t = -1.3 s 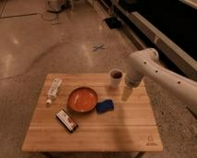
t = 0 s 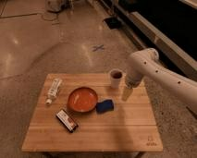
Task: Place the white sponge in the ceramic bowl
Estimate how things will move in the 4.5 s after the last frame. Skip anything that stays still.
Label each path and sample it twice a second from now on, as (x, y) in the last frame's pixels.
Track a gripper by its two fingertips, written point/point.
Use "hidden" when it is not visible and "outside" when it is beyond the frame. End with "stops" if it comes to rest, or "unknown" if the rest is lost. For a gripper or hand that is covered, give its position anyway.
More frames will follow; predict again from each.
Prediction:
blue sponge: (105, 106) (105, 106) (105, 106) (105, 106) (105, 106) (105, 106) (104, 105) (105, 99) (102, 94) (93, 94)
robot's right gripper: (127, 83)/(123, 101) (127, 83)/(124, 101) (127, 83)/(124, 101) (120, 86)/(118, 104) (109, 93)/(109, 110) (107, 96)/(107, 113) (106, 101)/(106, 109) (106, 99)/(106, 100) (106, 92)/(107, 93) (94, 93)/(95, 97)

